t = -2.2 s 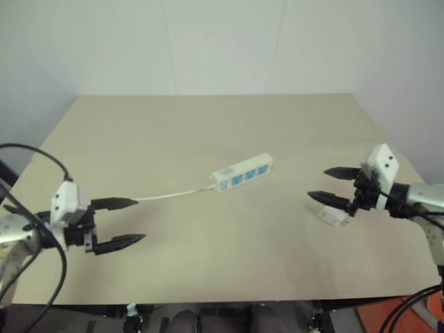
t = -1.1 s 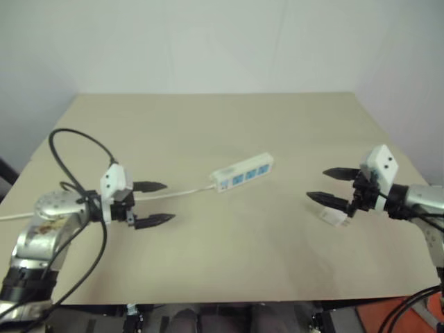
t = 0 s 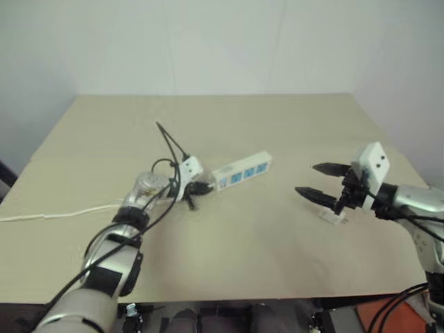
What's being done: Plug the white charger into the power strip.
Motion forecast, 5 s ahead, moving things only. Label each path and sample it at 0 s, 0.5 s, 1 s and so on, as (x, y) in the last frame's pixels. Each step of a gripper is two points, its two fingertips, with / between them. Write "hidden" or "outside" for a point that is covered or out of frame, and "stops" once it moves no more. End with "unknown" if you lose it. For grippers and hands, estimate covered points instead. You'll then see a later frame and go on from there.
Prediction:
white power strip with blue sockets: (241, 171) (236, 179) (215, 188) (212, 191) (215, 189) (215, 188) (217, 188) (223, 198) (239, 232) (240, 236) (242, 233)
left gripper: (211, 185)/(214, 189) (210, 200)/(213, 202) (191, 213)/(197, 217) (163, 208)/(180, 223) (192, 192)/(208, 215) (200, 186)/(216, 204) (201, 188)/(218, 204) (205, 195)/(219, 213) (218, 217)/(221, 246) (221, 220)/(223, 249) (222, 218)/(226, 246)
right gripper: (312, 166)/(294, 188) (310, 165)/(292, 186) (305, 167)/(287, 188) (304, 167)/(286, 187) (301, 166)/(283, 185) (299, 166)/(282, 185) (299, 163)/(282, 183) (299, 160)/(282, 180) (303, 158)/(285, 177) (319, 162)/(299, 178) (334, 193)/(317, 210)

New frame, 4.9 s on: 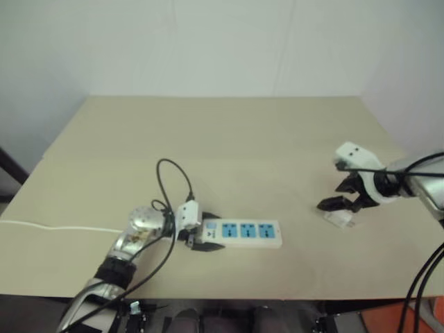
white charger: (339, 217) (339, 217) (324, 204) (304, 187) (280, 179) (235, 204) (226, 211) (222, 213) stops
right gripper: (334, 190)/(316, 207) (332, 203)/(321, 222) (314, 191)/(305, 206) (294, 176)/(286, 186) (270, 168)/(264, 175) (226, 190)/(223, 198) (217, 200)/(215, 210) (213, 202)/(211, 212) (215, 202)/(212, 213) (212, 204)/(209, 215) (212, 204)/(209, 215)

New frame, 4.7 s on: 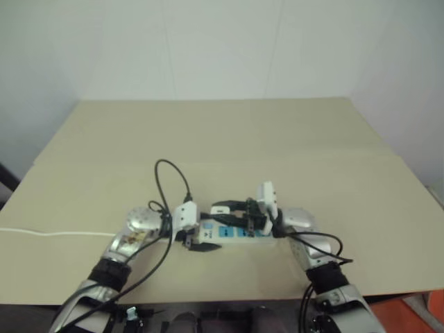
white power strip with blue sockets: (238, 232) (238, 232) (238, 232) (238, 232) (238, 232) (238, 232) (238, 232) (236, 232) (232, 232) (229, 233) (227, 233)
white charger: (221, 215) (222, 215) (222, 215) (221, 216) (223, 216) (225, 216) (223, 216) (222, 218) (220, 220) (217, 221) (214, 222)
left gripper: (219, 218)/(222, 246) (219, 218)/(222, 246) (218, 218)/(222, 246) (218, 218)/(221, 246) (218, 218)/(221, 246) (219, 218)/(222, 246) (218, 218)/(222, 246) (216, 218)/(220, 246) (212, 219)/(216, 246) (209, 219)/(213, 247) (206, 220)/(211, 248)
right gripper: (212, 204)/(209, 215) (212, 204)/(210, 215) (212, 204)/(210, 216) (211, 206)/(209, 217) (213, 205)/(211, 216) (216, 205)/(213, 216) (215, 205)/(212, 216) (214, 207)/(211, 217) (212, 209)/(209, 220) (208, 210)/(206, 222) (205, 212)/(204, 223)

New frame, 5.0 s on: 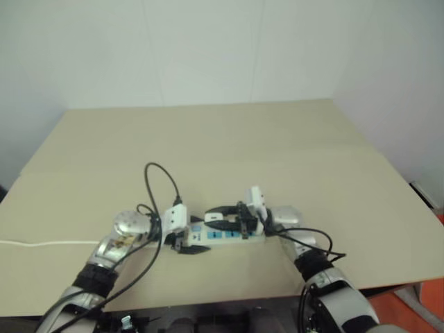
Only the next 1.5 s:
left gripper: (206, 220)/(211, 248) (209, 221)/(214, 249) (212, 216)/(215, 246) (188, 212)/(191, 243)
right gripper: (205, 212)/(204, 223) (211, 210)/(209, 234) (224, 206)/(219, 232) (268, 189)/(262, 216)

